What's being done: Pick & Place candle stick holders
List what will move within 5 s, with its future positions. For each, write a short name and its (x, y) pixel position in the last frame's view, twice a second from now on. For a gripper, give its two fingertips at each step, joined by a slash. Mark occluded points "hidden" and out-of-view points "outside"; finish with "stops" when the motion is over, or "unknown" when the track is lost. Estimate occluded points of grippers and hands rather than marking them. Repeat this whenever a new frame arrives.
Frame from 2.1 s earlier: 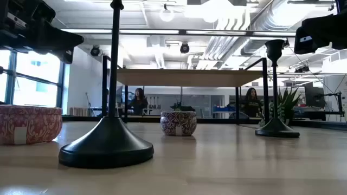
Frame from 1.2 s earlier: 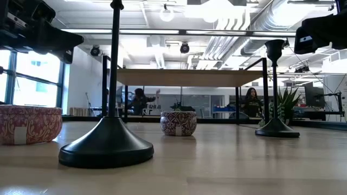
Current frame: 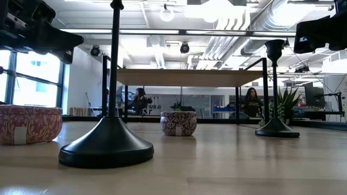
robot's left gripper: (89, 33)/(89, 33) (88, 33)/(88, 33) (94, 39)/(93, 38) (97, 25)/(92, 14) outside outside outside outside outside outside outside
robot's right gripper: (295, 29)/(295, 29) (295, 23)/(294, 23) (291, 17)/(287, 20) outside/(284, 6) outside outside outside (276, 14)/(284, 21) (270, 33)/(280, 38) (270, 41)/(280, 44) (274, 41)/(284, 44)

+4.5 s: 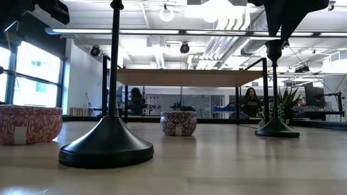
black candlestick holder: (276, 89) (276, 89) (276, 89) (274, 89) (272, 88) (269, 81) (254, 60) (233, 32) (214, 8) (217, 27) (219, 48)
robot's right gripper: (270, 41)/(280, 44) (273, 41)/(284, 44) (275, 48)/(285, 50) (267, 57)/(276, 59) (269, 57)/(270, 58) (269, 54)/(269, 54) (252, 16)/(252, 16) outside outside outside (225, 24)/(225, 24)

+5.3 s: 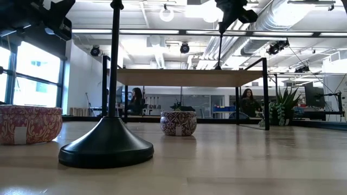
robot's left gripper: outside outside (82, 1)/outside (82, 4)/outside (82, 5)/outside (82, 6)/outside (83, 5)/outside (84, 6)/outside outside outside outside
robot's right gripper: (226, 25)/(226, 25) (226, 25)/(226, 25) (227, 30)/(227, 30) (220, 28)/(224, 31) (220, 27)/(225, 30) (222, 17)/(226, 21) outside outside outside outside outside

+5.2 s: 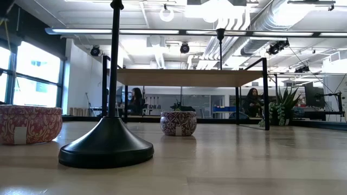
robot's left gripper: outside outside outside outside (85, 13)/outside (77, 42)/(11, 19) (71, 70)/(7, 60) (81, 84)/(30, 78) (77, 89)/(22, 82) (68, 111)/(7, 109) (68, 111)/(8, 109)

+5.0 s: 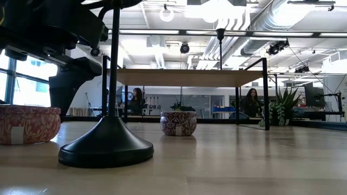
pink patterned candle tin: (25, 125) (25, 125) (25, 125) (30, 125) (36, 118) (41, 90) (52, 32) (66, 3) (123, 2) (127, 15) (135, 37)
robot's left gripper: (68, 111)/(8, 109) (70, 111)/(14, 110) (67, 121)/(10, 124) (68, 124)/(20, 128) (73, 123)/(34, 128) (72, 99)/(35, 99) (70, 46)/(38, 35) outside outside (136, 22)/(132, 17) (143, 42)/(144, 36)

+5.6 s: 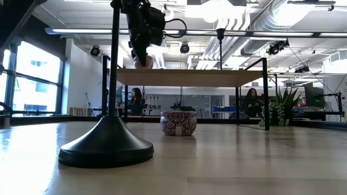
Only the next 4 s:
pink patterned candle tin: (144, 63) (140, 68) (136, 73) (135, 74) stops
robot's left gripper: (146, 62)/(147, 57) (138, 69)/(139, 65) (138, 72)/(139, 68) (137, 72)/(138, 67) (134, 70)/(135, 68) (145, 54)/(145, 50) (158, 8)/outside outside outside

